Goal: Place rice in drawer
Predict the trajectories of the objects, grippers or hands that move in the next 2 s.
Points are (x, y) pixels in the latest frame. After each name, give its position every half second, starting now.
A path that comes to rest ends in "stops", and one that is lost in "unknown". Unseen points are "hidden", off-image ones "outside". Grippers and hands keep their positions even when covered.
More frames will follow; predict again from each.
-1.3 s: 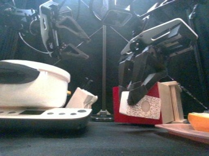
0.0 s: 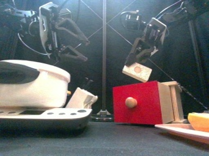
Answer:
speckled white rice block: (137, 72) (140, 77) (143, 81) (142, 87) hidden
robot's right gripper: (132, 59) (135, 68) (136, 71) (135, 79) (135, 80)

